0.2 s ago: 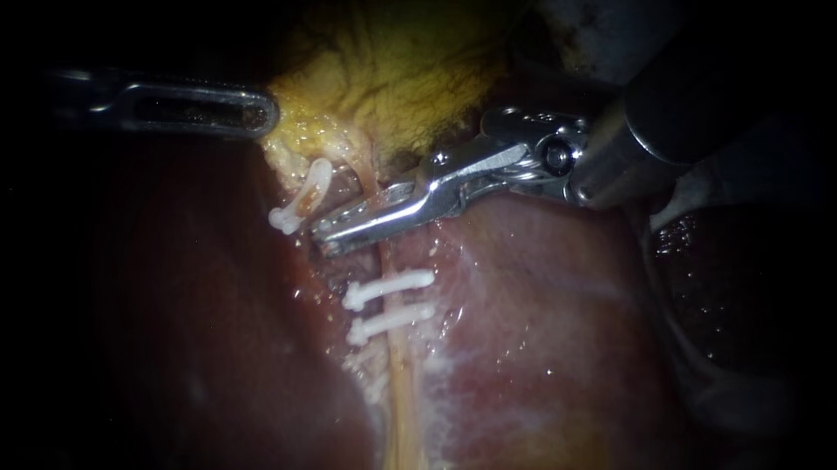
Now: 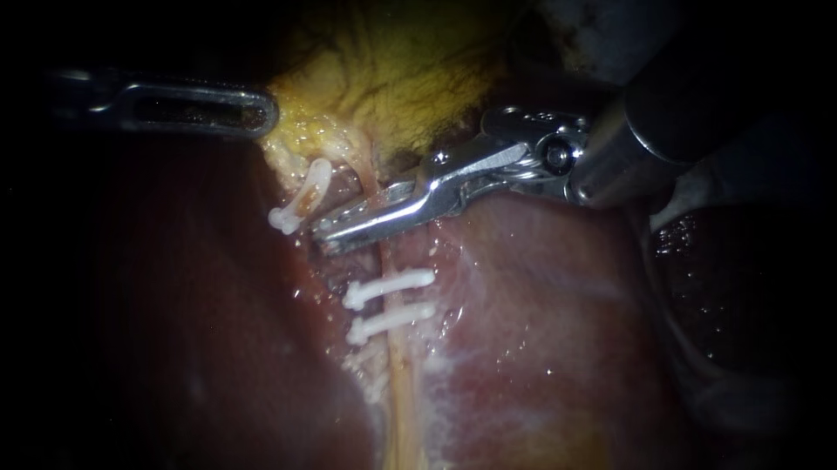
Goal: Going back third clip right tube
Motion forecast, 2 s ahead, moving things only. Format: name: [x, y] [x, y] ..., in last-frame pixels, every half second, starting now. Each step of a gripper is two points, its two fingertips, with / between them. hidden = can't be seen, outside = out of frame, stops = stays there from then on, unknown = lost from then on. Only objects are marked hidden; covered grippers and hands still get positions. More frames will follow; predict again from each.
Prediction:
left gripper: [276, 110]/[273, 121] [274, 110]/[271, 122] [272, 111]/[269, 123] [270, 111]/[267, 123] [297, 116]/[294, 129]
right gripper: [315, 231]/[322, 248] [359, 217]/[363, 266] [405, 206]/[408, 285] [472, 215]/[472, 305] [516, 219]/[519, 312]

